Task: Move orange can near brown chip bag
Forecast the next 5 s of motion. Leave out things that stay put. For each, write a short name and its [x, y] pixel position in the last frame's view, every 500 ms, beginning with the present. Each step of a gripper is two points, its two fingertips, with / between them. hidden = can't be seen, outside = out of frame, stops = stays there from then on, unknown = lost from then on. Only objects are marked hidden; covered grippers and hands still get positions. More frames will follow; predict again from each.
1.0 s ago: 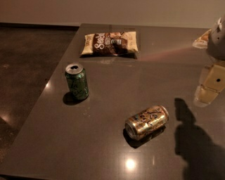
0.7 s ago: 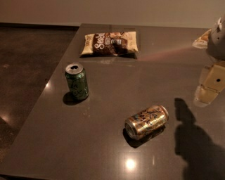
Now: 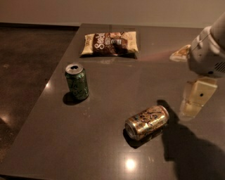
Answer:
orange soda can: [147, 122] [147, 122] [147, 122] [146, 119] [144, 116] [143, 109] [142, 91] [139, 74] [134, 62] [130, 62] [129, 61]
robot gripper: [171, 58]/[185, 119] [152, 73]/[173, 134] [140, 85]/[167, 145] [142, 90]/[162, 137] [144, 96]/[158, 128] [146, 96]/[154, 118] [146, 82]/[150, 99] [144, 69]/[145, 82] [140, 59]/[138, 71] [136, 59]/[133, 70] [135, 58]/[131, 68]

